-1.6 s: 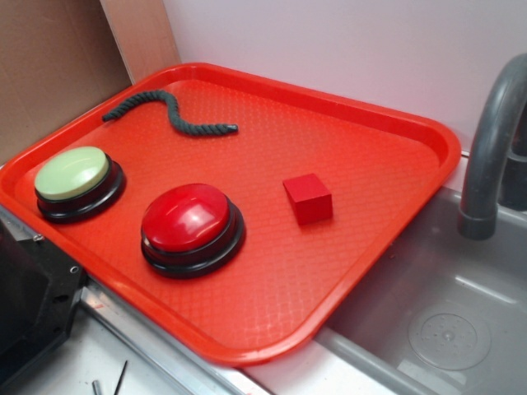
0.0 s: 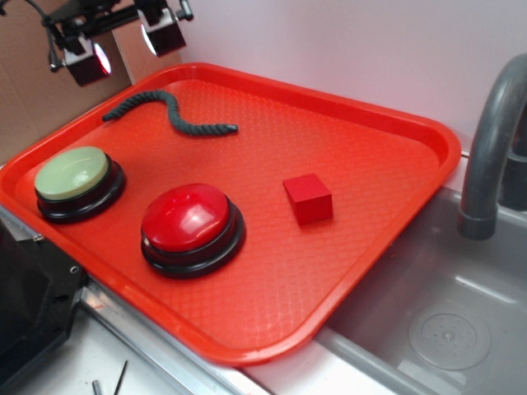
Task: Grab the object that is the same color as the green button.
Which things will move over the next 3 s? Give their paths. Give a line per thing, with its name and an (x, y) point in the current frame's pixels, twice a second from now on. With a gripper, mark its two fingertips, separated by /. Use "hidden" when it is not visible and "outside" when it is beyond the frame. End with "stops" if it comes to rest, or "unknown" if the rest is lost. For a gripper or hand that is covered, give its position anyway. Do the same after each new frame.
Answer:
dark green rope: (171, 114) (171, 114) (171, 114) (176, 116) (188, 100) (197, 53) (178, 18)
robot's right gripper: (111, 78)/(171, 55) (151, 120)/(201, 97) (171, 126)/(203, 111) (182, 122)/(198, 115) (194, 94)/(210, 92) (192, 21)/(207, 21) outside

